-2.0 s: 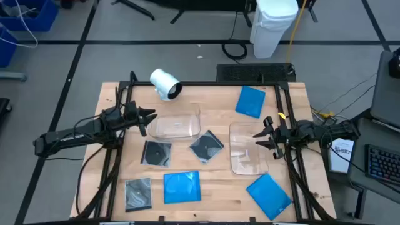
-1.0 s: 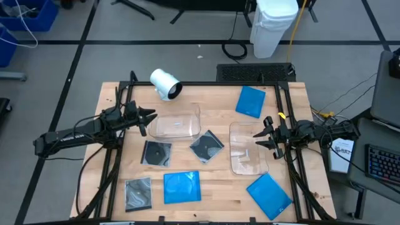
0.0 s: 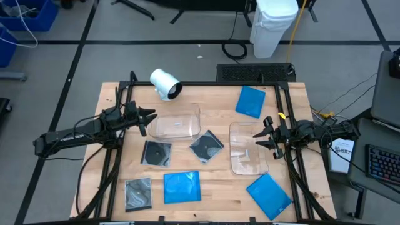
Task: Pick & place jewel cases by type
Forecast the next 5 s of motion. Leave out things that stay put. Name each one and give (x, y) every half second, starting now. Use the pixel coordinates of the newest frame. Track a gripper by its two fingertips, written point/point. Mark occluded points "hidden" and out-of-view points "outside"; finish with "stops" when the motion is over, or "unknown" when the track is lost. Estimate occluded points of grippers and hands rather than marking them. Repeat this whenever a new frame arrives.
robot's right gripper: (256, 142)/(254, 137) (256, 142)/(254, 137) (256, 142)/(254, 137) (256, 142)/(254, 137) (256, 142)/(254, 137) (256, 142)/(254, 137) (256, 142)/(255, 137) (257, 141)/(256, 136) (258, 140)/(256, 135) (255, 108)/(258, 105) (257, 100)/(261, 97)

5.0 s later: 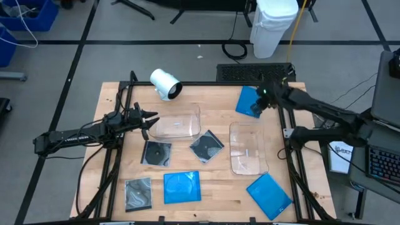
blue wrapped jewel case: (251, 101) (246, 105) (241, 109) (236, 113) stops
robot's right gripper: (257, 100)/(261, 97) (264, 98)/(267, 97) (258, 103)/(261, 102) (244, 108)/(247, 107) (242, 108)/(244, 106) (241, 100)/(241, 100) (229, 102)/(230, 99) (221, 119)/(224, 110) (223, 126)/(225, 117) (224, 120)/(226, 111) (224, 120)/(227, 111)

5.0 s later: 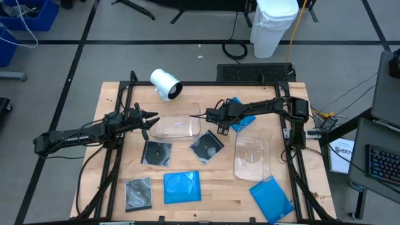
blue wrapped jewel case: (237, 115) (237, 115) (237, 115) (238, 111) (232, 110) (220, 109) (217, 109) (223, 120) (235, 143) (245, 158) (246, 159)
robot's right gripper: (224, 120)/(227, 111) (227, 118)/(230, 110) (228, 123)/(232, 115) (231, 117)/(232, 114) (227, 115)/(227, 115) (221, 108)/(221, 108) (226, 98)/(226, 98) (239, 105)/(239, 105) (250, 134)/(250, 134) (260, 148)/(260, 148) (258, 145)/(258, 145)

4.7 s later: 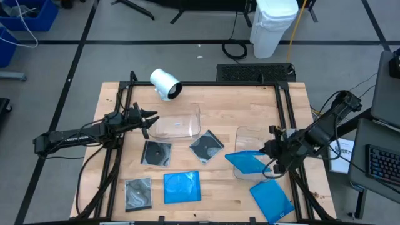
blue wrapped jewel case: (248, 162) (245, 158) (243, 154) (243, 153) (244, 153) (245, 153) (244, 157) stops
robot's right gripper: (260, 151)/(260, 151) (256, 145)/(256, 145) (252, 144)/(252, 140) (236, 155)/(236, 149) (219, 159)/(219, 158) (220, 140)/(220, 140) (226, 136)/(226, 136) (237, 132)/(237, 132) (243, 123)/(243, 123) (243, 123)/(243, 123) (250, 119)/(250, 119)

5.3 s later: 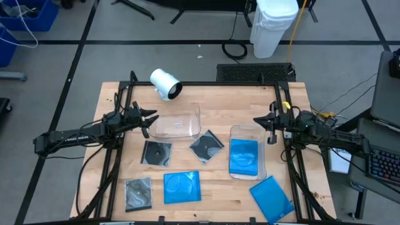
robot's left gripper: (158, 111)/(160, 115) (158, 111)/(160, 115) (158, 111)/(160, 115) (158, 111)/(160, 115) (158, 111)/(160, 115) (158, 111)/(160, 115) (162, 123)/(162, 128) (167, 140)/(166, 145) (174, 169)/(172, 175) (167, 190)/(168, 195) (158, 192)/(158, 195)

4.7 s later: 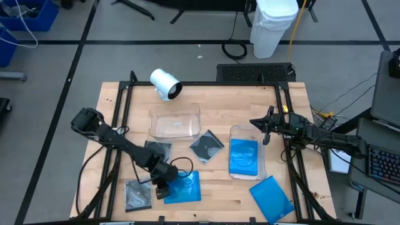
blue wrapped jewel case: (182, 187) (182, 187) (182, 187) (182, 187) (183, 187) (183, 187) (183, 187) (187, 182) (192, 176) stops
robot's left gripper: (164, 190)/(165, 195) (159, 190)/(159, 190) (163, 185)/(163, 191) (162, 185)/(163, 196) (164, 182)/(164, 194) (164, 180)/(163, 189) (164, 179)/(164, 187) (166, 178)/(167, 185) (172, 158)/(174, 165) stops
robot's right gripper: (250, 122)/(250, 122) (251, 118)/(251, 118) (251, 119)/(251, 119) (251, 120)/(251, 120) (248, 141)/(248, 141) (219, 171)/(219, 171) (212, 186)/(210, 182) (208, 181)/(205, 175) (206, 178)/(203, 171) (213, 181)/(209, 175) (212, 175)/(209, 169)

